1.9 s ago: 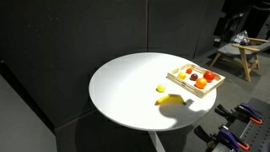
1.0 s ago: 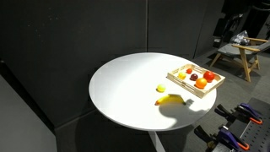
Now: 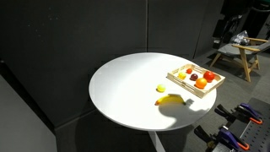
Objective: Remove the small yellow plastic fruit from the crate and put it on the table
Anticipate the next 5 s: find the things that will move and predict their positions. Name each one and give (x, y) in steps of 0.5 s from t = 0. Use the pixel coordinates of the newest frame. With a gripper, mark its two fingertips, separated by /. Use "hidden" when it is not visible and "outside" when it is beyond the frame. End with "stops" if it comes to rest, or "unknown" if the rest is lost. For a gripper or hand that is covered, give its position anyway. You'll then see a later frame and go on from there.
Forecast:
gripper: (227, 44)/(217, 49) (226, 44)/(216, 49) (226, 44)/(216, 49) (226, 44)/(216, 49) (226, 44)/(216, 49) (226, 44)/(216, 49) (226, 44)/(216, 49) (226, 44)/(216, 49) (225, 45)/(216, 50) (222, 45)/(212, 51) (218, 43)/(207, 47)

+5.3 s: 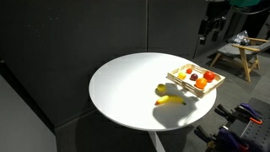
gripper: (215, 42)/(203, 45) (211, 44)/(200, 46) (209, 47)/(201, 50) (206, 49)/(198, 53) (206, 49)/(198, 53) (206, 50)/(198, 53) (203, 50)/(195, 54) (199, 52)/(191, 56) (196, 57)/(188, 60) (194, 60)/(186, 63) (192, 62)/(184, 65)

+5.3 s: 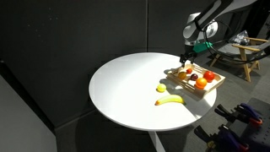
gripper: (192, 64)/(183, 67) (192, 67)/(184, 70) (191, 67)/(183, 71) (190, 67)/(183, 71) (190, 68)/(183, 71) (187, 68)/(181, 71) (187, 69)/(181, 73) (187, 70)/(180, 74) (186, 72)/(180, 75) (185, 72)/(180, 75) (185, 69)/(181, 71)

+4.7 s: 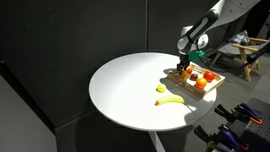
small golden-yellow plastic fruit: (183, 74) (184, 69) (179, 63) (172, 64) (170, 68) (169, 71) (169, 72) (169, 73) (170, 73) (169, 73) (167, 74)
gripper: (185, 71)/(180, 74) (186, 67)/(181, 69) (181, 61)/(177, 63) (173, 61)/(170, 64) (171, 66)/(168, 69) (169, 68)/(166, 72) (169, 69)/(166, 73) (171, 69)/(166, 73) (171, 70)/(167, 73) (171, 70)/(167, 73) (169, 70)/(164, 74)

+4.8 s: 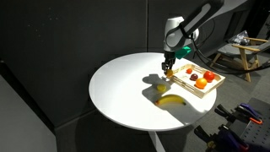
small golden-yellow plastic fruit: (169, 73) (164, 74) (161, 77) (165, 82) (165, 86) (162, 87) (157, 86) stops
pale yellow plastic lemon: (161, 88) (161, 88) (161, 88) (161, 88) (161, 88) (159, 86) (153, 82) (144, 80) (133, 80) (124, 81) (115, 82)
gripper: (170, 70)/(166, 73) (165, 71)/(161, 75) (162, 74)/(158, 78) (166, 79)/(162, 83) (165, 83)/(162, 88) (166, 82)/(162, 88) (167, 81)/(162, 89) (170, 80)/(166, 87) (173, 73)/(168, 81) (177, 68)/(170, 75) (182, 66)/(173, 71)

